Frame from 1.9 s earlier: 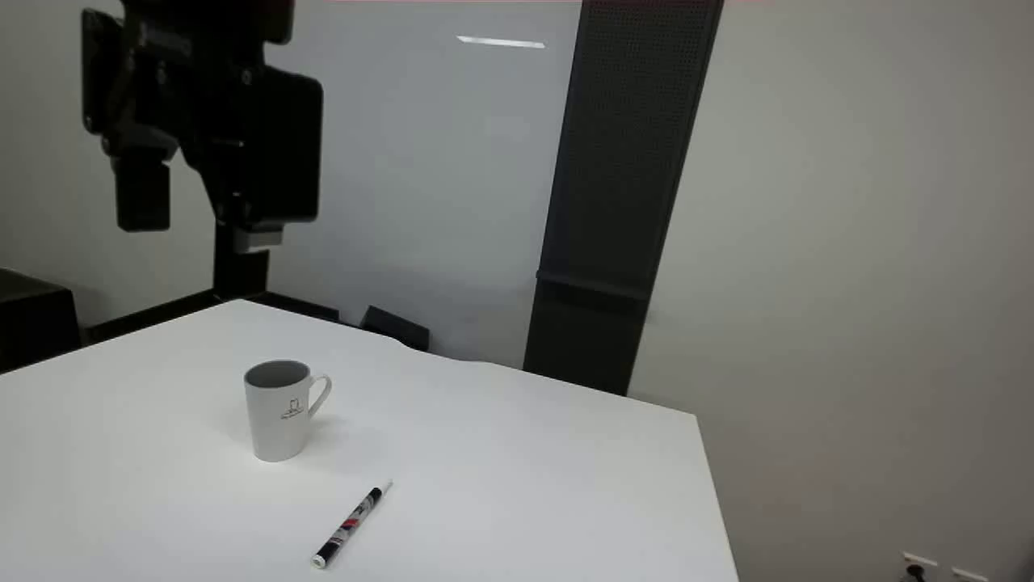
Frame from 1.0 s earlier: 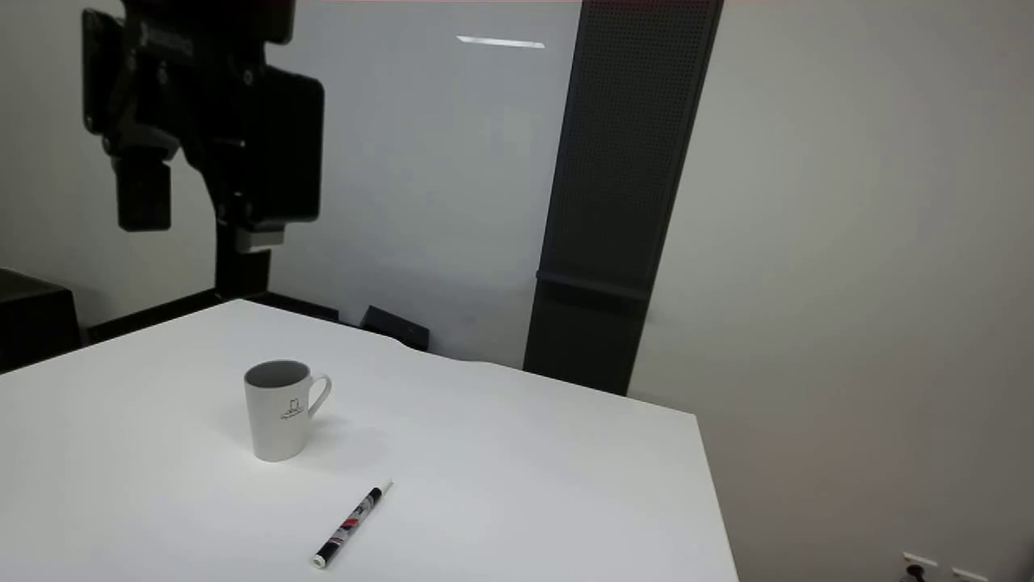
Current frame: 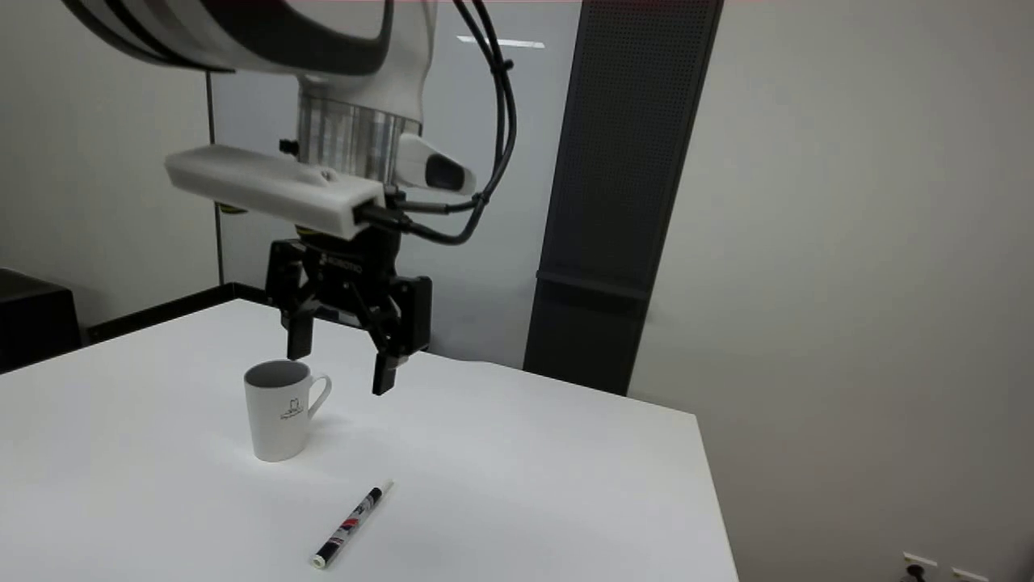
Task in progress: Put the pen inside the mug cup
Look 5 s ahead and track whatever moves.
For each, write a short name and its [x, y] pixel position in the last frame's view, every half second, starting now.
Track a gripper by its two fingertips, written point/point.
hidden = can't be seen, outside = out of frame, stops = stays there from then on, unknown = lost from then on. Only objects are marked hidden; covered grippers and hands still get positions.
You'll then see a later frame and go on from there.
black and white marker pen: [352, 524] [352, 524] [352, 524] [352, 524] [352, 524] [352, 524] [352, 524] [352, 524] [352, 524] [360, 525] [385, 526]
gripper: [382, 387]/[305, 357] [389, 431]/[319, 410] [386, 462]/[323, 442] [376, 482]/[315, 458] [376, 482]/[316, 458] [373, 492]/[311, 469] [371, 524]/[308, 499] [372, 546]/[311, 519] [365, 549]/[304, 523] [359, 549]/[325, 535] [383, 554]/[366, 545]

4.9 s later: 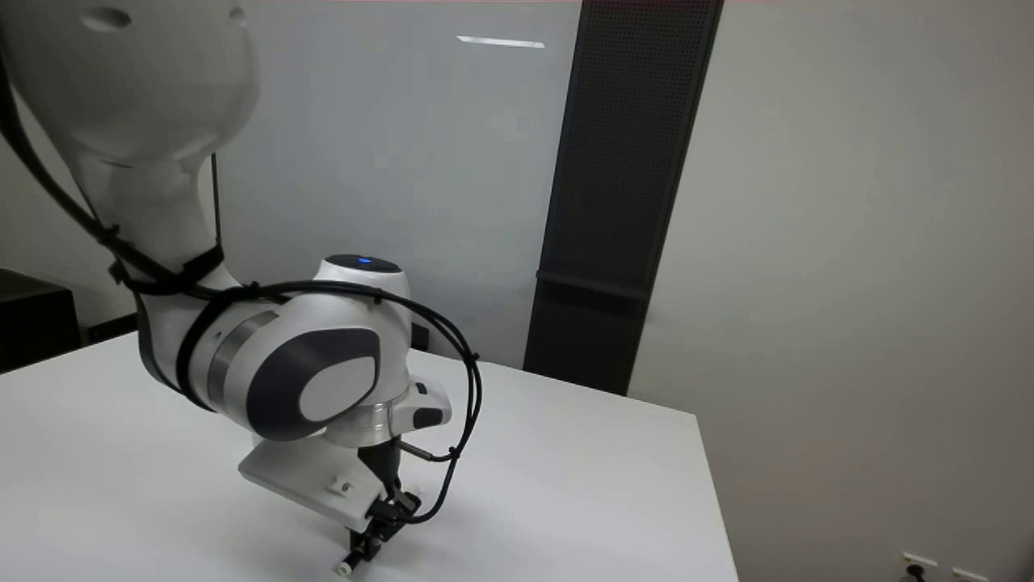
black and white marker pen: [378, 530] [429, 498] [411, 435] [394, 361] [376, 326] [334, 304] [291, 298] [268, 308] [265, 333] [268, 369] [271, 406]
gripper: [377, 554]/[359, 545] [421, 520]/[407, 508] [399, 447]/[390, 435] [371, 362]/[370, 350] [354, 323]/[359, 313] [322, 294]/[328, 285] [265, 291]/[272, 282] [245, 297]/[253, 290] [239, 316]/[248, 308] [243, 343]/[253, 336] [240, 360]/[255, 345]

